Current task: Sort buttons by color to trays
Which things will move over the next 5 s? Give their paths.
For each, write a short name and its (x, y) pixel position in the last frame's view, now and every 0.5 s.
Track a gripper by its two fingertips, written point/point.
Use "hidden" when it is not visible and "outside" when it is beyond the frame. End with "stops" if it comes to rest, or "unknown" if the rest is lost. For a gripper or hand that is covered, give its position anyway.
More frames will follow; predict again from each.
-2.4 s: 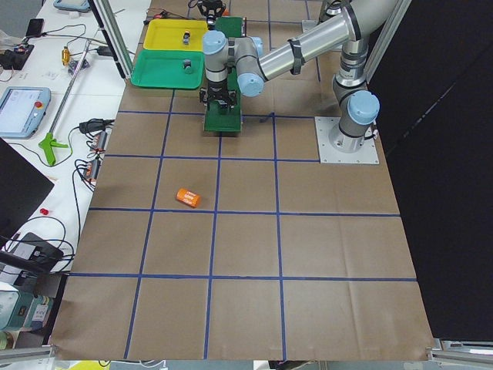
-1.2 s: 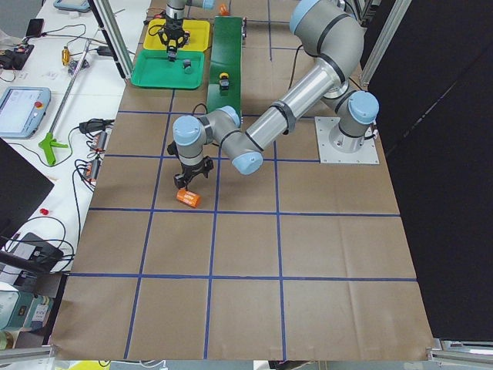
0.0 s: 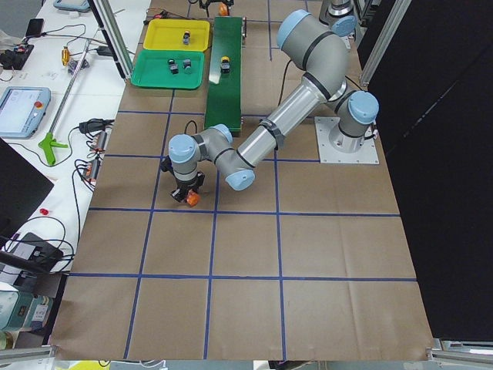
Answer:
orange cylinder: (189, 197) (198, 161) (207, 125) (214, 109) (220, 104) (225, 100) (224, 91) (224, 82) (224, 74) (225, 67) (226, 60)
yellow push button: (225, 65) hidden hidden hidden hidden hidden hidden (183, 24) (179, 32) (176, 39) (176, 39)
robot's left gripper: (185, 201)/(195, 193) (188, 161)/(199, 156) (199, 121)/(211, 120) (215, 106)/(226, 107) (222, 105)/(233, 106) (218, 103)/(235, 104) (224, 90)/(244, 87) (234, 78)/(249, 68) (242, 74)/(250, 61) (248, 73)/(248, 58) (247, 69)/(246, 53)
robot's right gripper: (227, 17)/(209, 19) (233, 28)/(215, 28) (233, 47)/(216, 45) (236, 49)/(220, 48) (234, 44)/(222, 43) (227, 34)/(220, 33) (207, 22)/(199, 21) (184, 29)/(177, 28) (181, 32)/(171, 30) (199, 16)/(181, 15) (220, 14)/(203, 14)

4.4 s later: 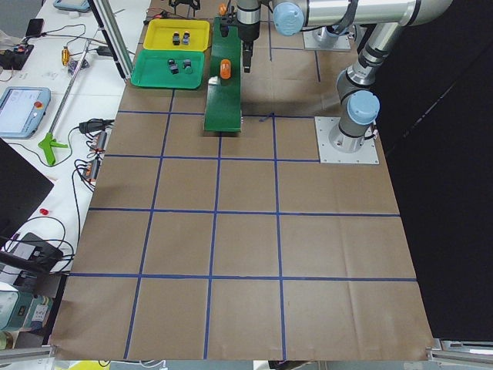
orange cylinder: (225, 69) (225, 62) (226, 55) (227, 48) (227, 42) (227, 36) (227, 30) (228, 25) (228, 20) hidden hidden
robot's left gripper: (247, 73)/(248, 58) (248, 70)/(247, 55) (244, 65)/(243, 49) stops
robot's right gripper: (193, 20)/(176, 17) (216, 13)/(199, 14) (236, 15)/(218, 16) (238, 11)/(220, 10) (233, 2)/outside outside outside outside outside outside outside

